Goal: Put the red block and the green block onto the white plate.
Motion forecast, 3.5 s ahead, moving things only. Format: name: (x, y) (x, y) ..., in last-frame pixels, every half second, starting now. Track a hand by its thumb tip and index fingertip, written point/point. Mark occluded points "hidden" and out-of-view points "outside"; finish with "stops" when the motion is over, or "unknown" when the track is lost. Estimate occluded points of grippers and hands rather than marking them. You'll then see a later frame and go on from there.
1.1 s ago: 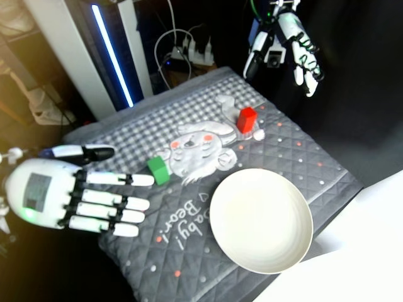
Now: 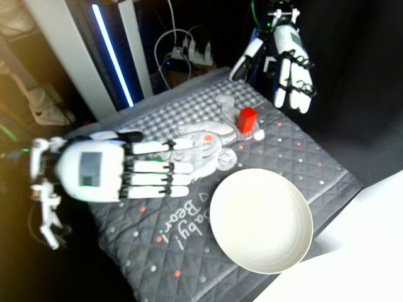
red block: (246, 120) (246, 120) (246, 120) (243, 121) (247, 127) (260, 148) (268, 184) (273, 204)
green block: (159, 171) (159, 171) (159, 171) (159, 171) (181, 171) (225, 183) (249, 199) (258, 193)
left robot hand: (142, 136)/(193, 143) (148, 144)/(194, 152) (154, 151)/(196, 160) (156, 160)/(190, 167) (177, 164)/(203, 167) (224, 171)/(254, 174) (233, 157)/(281, 159) (213, 111)/(280, 103)
right robot hand: (232, 79)/(278, 106) (231, 88)/(265, 117) (230, 98)/(253, 128) (233, 110)/(240, 127) (239, 118)/(242, 127) (253, 135)/(260, 149) (251, 131)/(284, 150) (241, 88)/(301, 107)

